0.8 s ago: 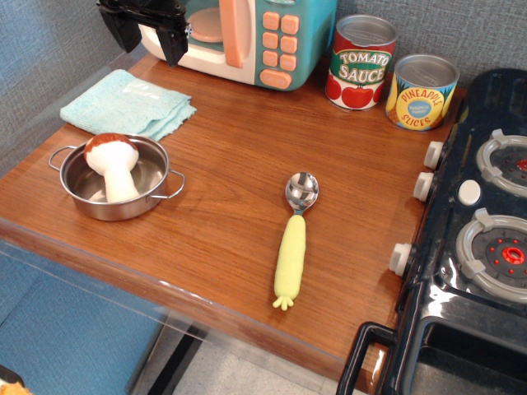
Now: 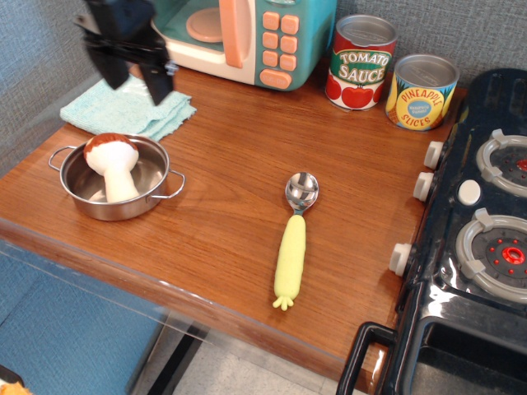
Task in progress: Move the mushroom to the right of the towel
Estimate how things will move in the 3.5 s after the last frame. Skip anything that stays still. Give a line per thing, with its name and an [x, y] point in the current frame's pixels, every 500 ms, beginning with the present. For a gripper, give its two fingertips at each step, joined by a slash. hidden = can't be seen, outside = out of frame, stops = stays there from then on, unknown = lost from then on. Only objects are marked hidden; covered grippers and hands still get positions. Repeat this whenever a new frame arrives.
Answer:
plush mushroom: [114, 165] [114, 165] [117, 167] [125, 166] [153, 148] [203, 126] [213, 127] [212, 129]
black robot gripper: [116, 87]/[160, 103] [97, 119]/[139, 139] [90, 146]/[126, 165] [103, 156]/[128, 169] [131, 133]/[152, 143] [182, 112]/[202, 123] [186, 106]/[220, 123] [173, 85]/[216, 104]

